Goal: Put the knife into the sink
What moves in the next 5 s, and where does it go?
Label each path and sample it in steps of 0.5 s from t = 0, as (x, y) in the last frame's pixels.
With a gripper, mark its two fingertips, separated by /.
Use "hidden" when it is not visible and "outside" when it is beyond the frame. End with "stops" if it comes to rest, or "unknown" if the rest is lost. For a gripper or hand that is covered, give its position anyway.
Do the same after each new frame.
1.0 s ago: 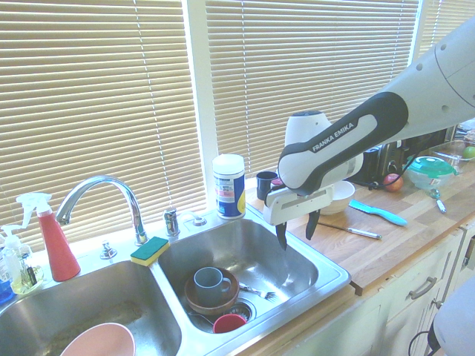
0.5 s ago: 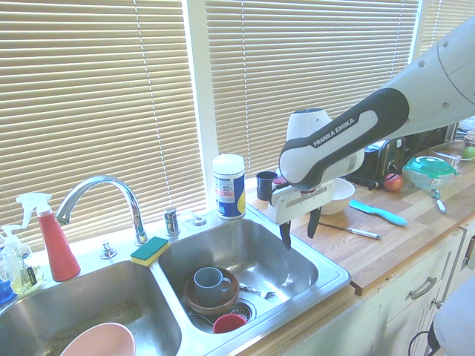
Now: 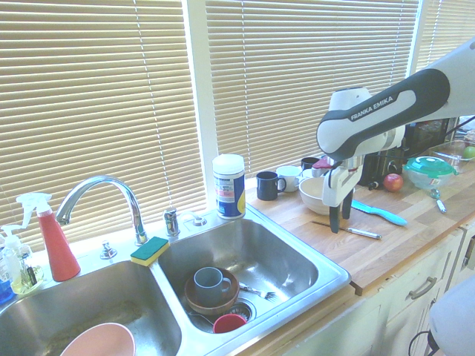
silver knife: (348, 230) (348, 230) (348, 230) (348, 230) (348, 230) (348, 229) (340, 226) (328, 221) (316, 216) (284, 228) (257, 251)
robot gripper: (335, 232)/(346, 218) (357, 228)/(367, 215) (366, 238)/(376, 225) (366, 239)/(376, 226) (365, 240)/(373, 230) (364, 241)/(370, 234) (356, 238)/(361, 232) (344, 233)/(349, 228) (333, 228)/(337, 224) (297, 241)/(302, 238) (267, 267)/(273, 264)

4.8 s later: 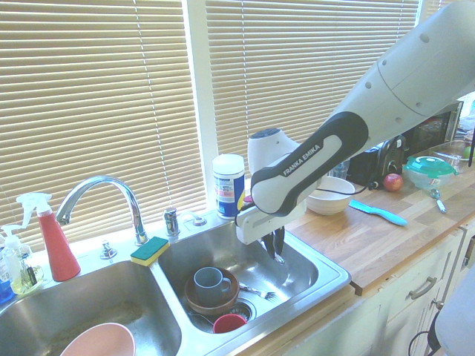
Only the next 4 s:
silver knife: (262, 243) (249, 265) (248, 275) (247, 285) (246, 295) stops
robot gripper: (273, 258)/(279, 255) (259, 281)/(264, 278) (256, 292)/(262, 290) (255, 303)/(261, 301) (253, 314)/(259, 311) (252, 313)/(258, 311) (250, 311)/(257, 309) (241, 299)/(257, 292) (232, 289)/(257, 278)

